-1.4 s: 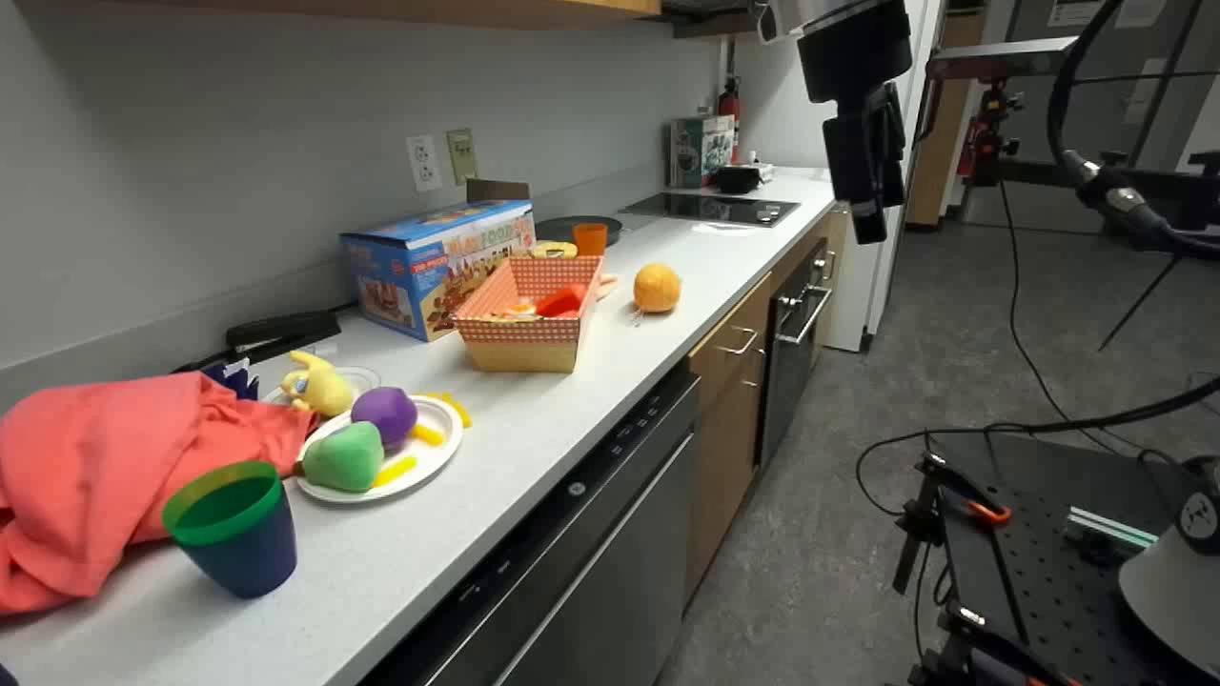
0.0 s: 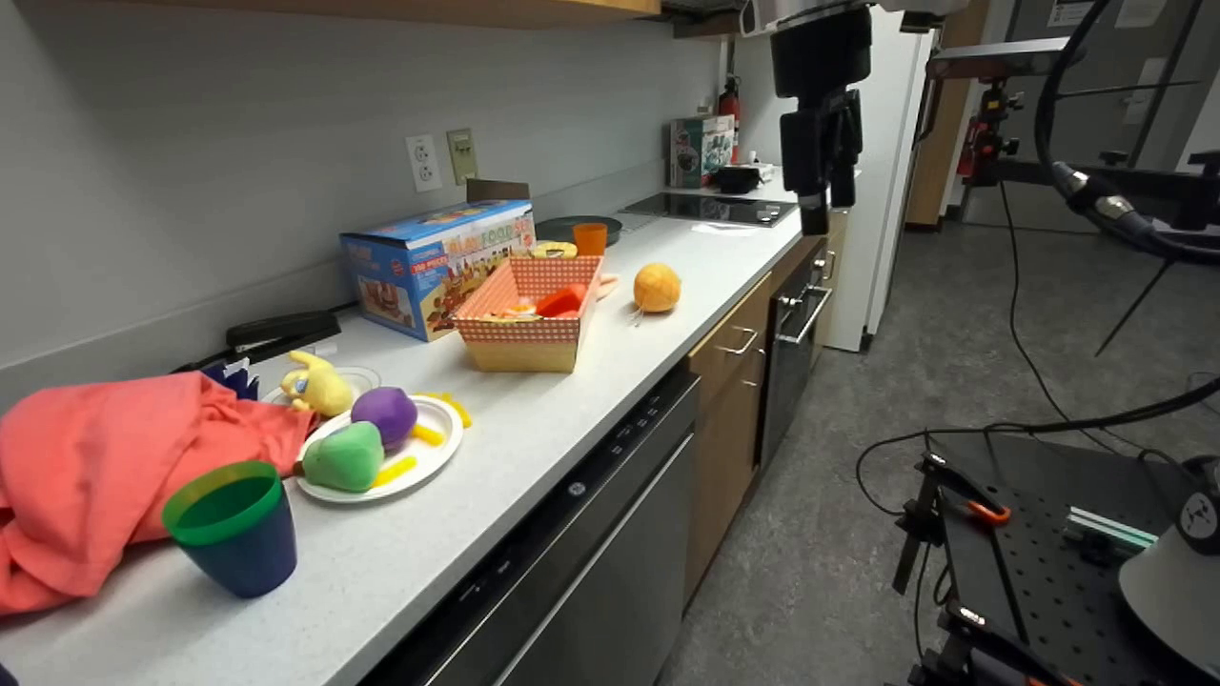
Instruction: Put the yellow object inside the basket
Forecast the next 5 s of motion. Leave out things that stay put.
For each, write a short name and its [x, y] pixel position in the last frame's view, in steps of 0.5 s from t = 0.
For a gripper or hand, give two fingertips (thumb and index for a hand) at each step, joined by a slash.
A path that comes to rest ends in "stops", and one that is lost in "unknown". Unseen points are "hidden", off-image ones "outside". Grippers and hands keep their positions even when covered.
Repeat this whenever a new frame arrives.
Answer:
yellow plush pineapple: [656, 288] [656, 288] [656, 288] [656, 288] [656, 288] [656, 288] [656, 287] [660, 279] [645, 228] [629, 177] [608, 149]
human hand: outside outside outside [1165, 225]/[1134, 222] [1158, 235]/[1127, 233] [1160, 236]/[1130, 235] [1155, 230]/[1127, 228] [1152, 226]/[1133, 224] [1164, 178]/[1140, 182] [1177, 130]/[1148, 140] [1179, 111]/[1147, 124]
gripper: [842, 203]/[816, 231] [783, 205]/[749, 222] [734, 220]/[694, 230] [693, 235]/[649, 241] [676, 263]/[633, 269] [685, 283]/[643, 291] [691, 284]/[649, 291] [679, 279]/[650, 282] [661, 261]/[652, 261] [652, 204]/[645, 204] [613, 122]/[606, 121]

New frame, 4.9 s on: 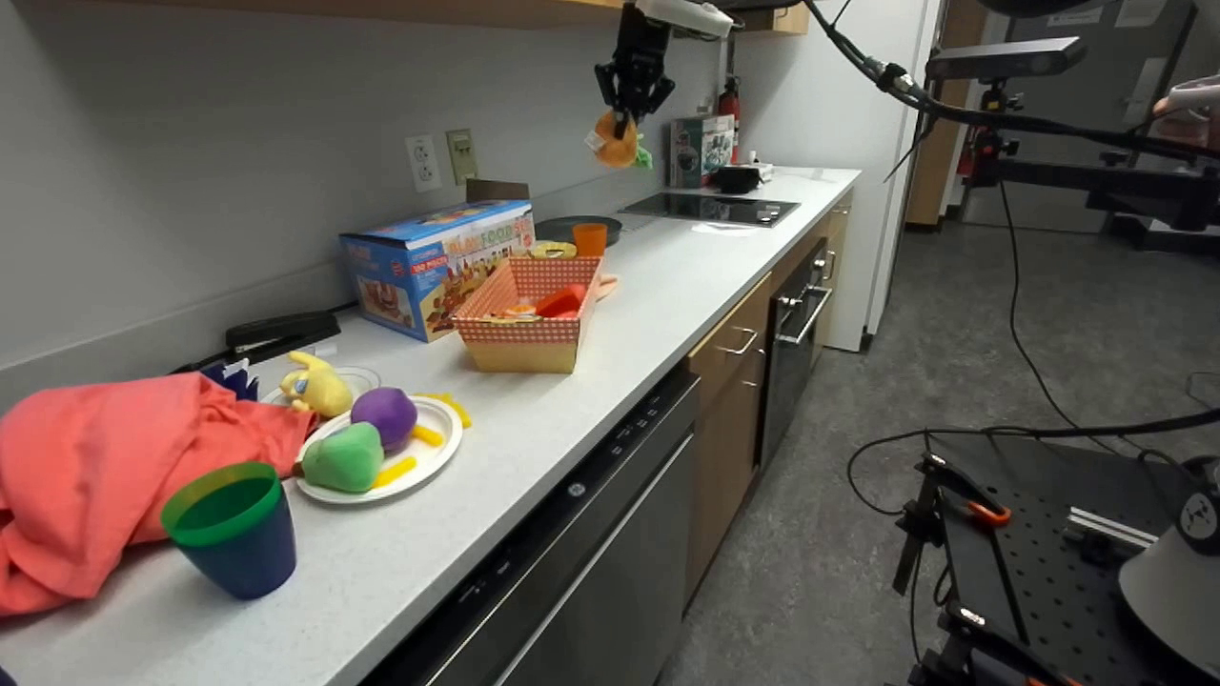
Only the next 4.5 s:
yellow plush pineapple: [618, 139] [580, 177] [542, 216] [522, 259] [522, 284] stops
human hand: [1186, 95]/[1153, 109] [1162, 154]/[1130, 167] [1139, 213]/[1107, 226] [1125, 253]/[1092, 265] [1134, 254]/[1092, 262] [1146, 248]/[1094, 252] outside outside outside outside
gripper: [628, 137]/[621, 136] [558, 133]/[549, 131] [535, 201]/[526, 201] [533, 260]/[525, 261] [537, 285]/[529, 286] [545, 275]/[513, 282] [559, 253]/[511, 264] [592, 238]/[544, 246] [634, 235]/[588, 242] [643, 234]/[597, 241]

